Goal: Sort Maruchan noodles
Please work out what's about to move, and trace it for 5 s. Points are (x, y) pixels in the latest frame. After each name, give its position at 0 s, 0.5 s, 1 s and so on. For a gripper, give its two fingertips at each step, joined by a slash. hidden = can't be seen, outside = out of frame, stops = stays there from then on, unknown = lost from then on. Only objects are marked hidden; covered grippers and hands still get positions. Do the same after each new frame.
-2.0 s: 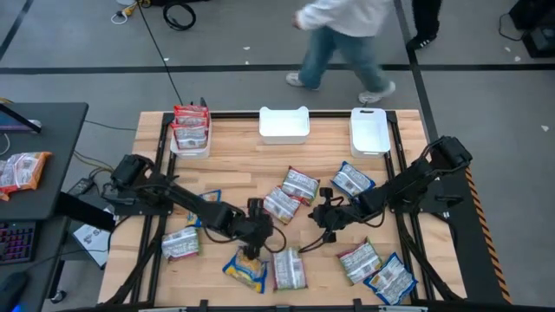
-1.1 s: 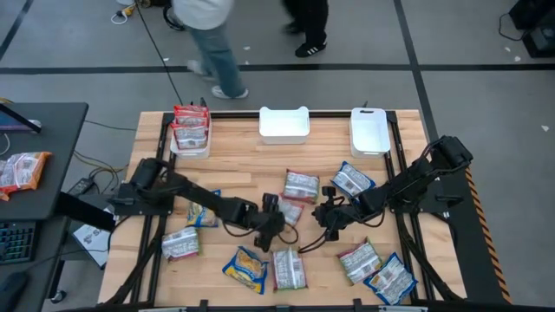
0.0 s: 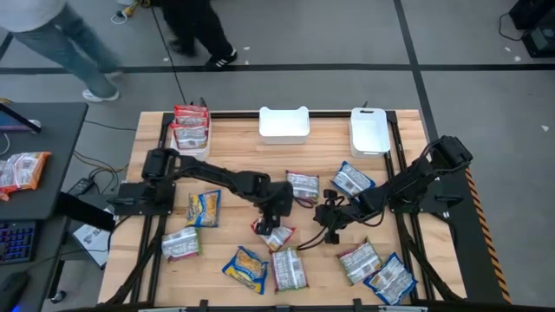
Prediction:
red noodle packet: (273, 233) (273, 236) hidden hidden hidden hidden hidden hidden hidden (188, 143) (188, 144)
robot's left gripper: (281, 216)/(277, 228) (280, 222)/(277, 229) (266, 206)/(266, 206) (224, 162)/(224, 162) (184, 137)/(184, 137) (190, 129)/(190, 129) (190, 131)/(190, 131) (183, 134)/(183, 134) (188, 144)/(188, 146) (177, 149)/(179, 155) (171, 136)/(177, 148)
robot's right gripper: (313, 220)/(313, 219) (313, 219)/(313, 218) (315, 216)/(315, 215) (314, 216)/(314, 215) (316, 222)/(316, 221) (316, 222)/(316, 221) (316, 221)/(316, 220) (315, 218)/(315, 218) (315, 217)/(315, 216) (309, 221)/(309, 220) (305, 205)/(306, 204)

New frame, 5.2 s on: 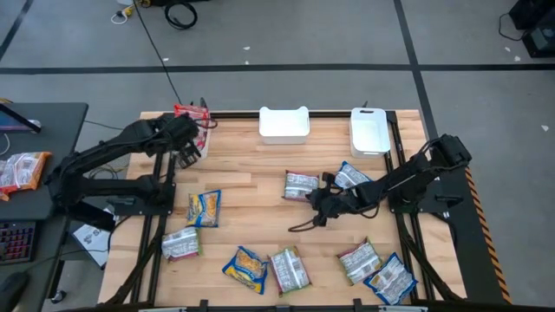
green and pink noodle packet: (302, 186) (302, 188) (301, 190) (301, 203) (303, 208) (303, 224) (304, 232) (306, 230) (306, 229) (307, 218) (325, 185)
robot's left gripper: (182, 133)/(190, 147) (239, 151)/(243, 167) (248, 186)/(250, 202) (266, 201)/(268, 216) (280, 206)/(282, 221) (296, 198)/(298, 214) (292, 205)/(292, 220) (287, 202)/(288, 217) (275, 197)/(279, 212) (255, 187)/(261, 202) (253, 192)/(259, 207)
robot's right gripper: (305, 195)/(305, 195) (309, 190)/(309, 189) (306, 196)/(306, 196) (302, 212)/(302, 211) (315, 199)/(315, 199) (305, 227)/(305, 227) (306, 221)/(306, 220) (322, 248)/(319, 240) (316, 246)/(310, 231) (312, 229)/(312, 227) (328, 195)/(328, 194)

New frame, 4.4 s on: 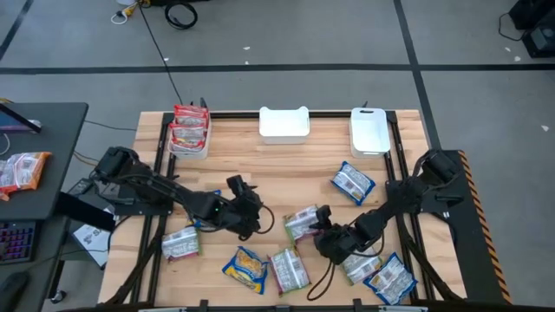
green and pink noodle packet: (304, 224) (321, 192) (339, 168) (355, 158) (369, 149) (366, 144) (366, 145) (362, 148) (360, 151) (363, 151) (367, 149)
robot's left gripper: (257, 186)/(263, 202) (253, 191)/(259, 206) (252, 195)/(259, 210) (252, 196)/(260, 210) (253, 197)/(261, 212) (254, 198)/(262, 213) (254, 201)/(261, 216) (254, 201)/(261, 216) (253, 202)/(260, 217) stops
robot's right gripper: (312, 233)/(310, 227) (323, 206)/(323, 206) (351, 154)/(351, 154) (375, 136)/(375, 135) (374, 148)/(375, 147) (368, 141)/(368, 141) (373, 142)/(373, 142) (365, 146)/(365, 146) (362, 151)/(362, 151) (372, 146)/(373, 144) (372, 143)/(375, 136)

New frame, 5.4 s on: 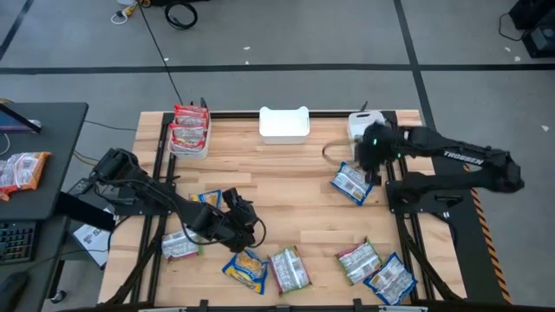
green and pink noodle packet: (360, 262) (360, 262) (358, 258) (348, 237) (339, 217) (333, 205) (333, 205) (338, 205) (370, 209) (375, 210) (376, 210)
robot's left gripper: (253, 202)/(259, 217) (256, 189)/(264, 204) (259, 185)/(267, 199) (260, 189)/(267, 204) (260, 193)/(266, 208) (260, 191)/(266, 206) (260, 189)/(266, 204) (260, 189)/(266, 204) (259, 189)/(266, 204) (260, 190)/(266, 205) (259, 195)/(265, 210)
robot's right gripper: (354, 171)/(354, 163) (349, 236)/(346, 229) (381, 277)/(377, 269) (366, 243)/(363, 236) (344, 227)/(342, 220) (348, 234)/(346, 227) (347, 225)/(346, 218) (330, 220)/(329, 214) (364, 224)/(362, 217) (366, 218)/(370, 210) (365, 223)/(377, 211)

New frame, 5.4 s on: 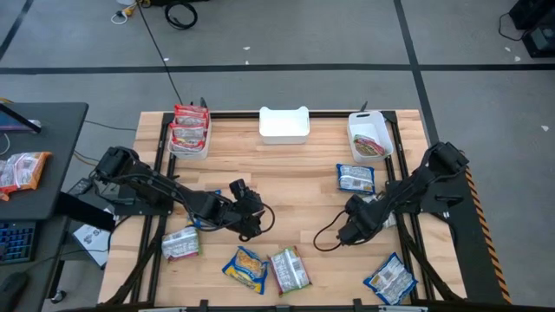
green and pink noodle packet: (369, 146) (369, 146) (369, 146) hidden hidden (370, 148) (370, 150) (369, 153) (361, 166) (364, 167) (369, 162)
green and pink noodle packet: (376, 211) (357, 205) (353, 164) (361, 126) (365, 124) (365, 126) (365, 129) (362, 134) (353, 150) (354, 151) (361, 149)
blue noodle packet: (356, 179) (356, 179) (356, 179) (356, 179) (356, 179) (356, 179) (356, 179) (355, 181) (354, 194) stops
white plastic bin: (369, 136) (369, 136) (369, 136) (369, 136) (369, 136) (369, 136) (370, 137) (369, 140) (361, 153) (362, 155) (370, 151)
robot's left gripper: (260, 195)/(265, 210) (260, 195)/(265, 210) (260, 196)/(265, 211) (259, 196)/(264, 212) (255, 192)/(260, 209) (254, 185)/(259, 200) (247, 179)/(252, 192) (236, 182)/(241, 194) (238, 183)/(242, 195) stops
robot's right gripper: (367, 219)/(373, 212) (355, 214)/(355, 214) (357, 165)/(357, 165) (362, 133)/(362, 133) (364, 128)/(364, 128) (364, 124)/(364, 124) (367, 124)/(367, 124) (364, 142)/(364, 142) (357, 162)/(357, 162) (358, 161)/(358, 160) (367, 152)/(367, 152)

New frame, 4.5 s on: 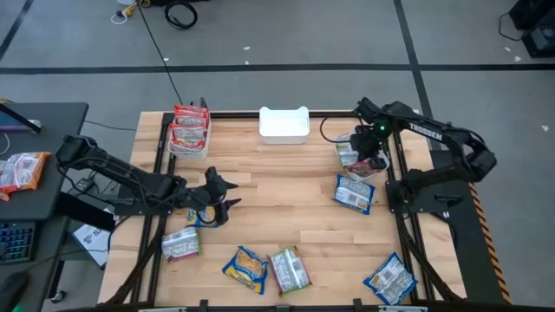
green and pink noodle packet: (354, 151) (361, 149) (346, 172) (318, 207) (310, 219) (311, 217) (306, 206) (298, 191) (294, 179) stops
robot's left gripper: (239, 186)/(242, 199) (239, 186)/(243, 199) (244, 180)/(248, 193) (262, 188)/(267, 204) (295, 206)/(295, 224) (300, 210)/(299, 229) (301, 203)/(301, 221) (294, 190)/(296, 198) (286, 178)/(290, 185) stops
robot's right gripper: (358, 161)/(358, 160) (367, 152)/(367, 152) (350, 173)/(350, 173) (324, 210)/(324, 210) (314, 219)/(314, 219) (315, 211)/(315, 211) (309, 204)/(309, 203) (303, 191)/(301, 185) (302, 191)/(297, 170) (290, 190)/(287, 170) (290, 183)/(289, 175)

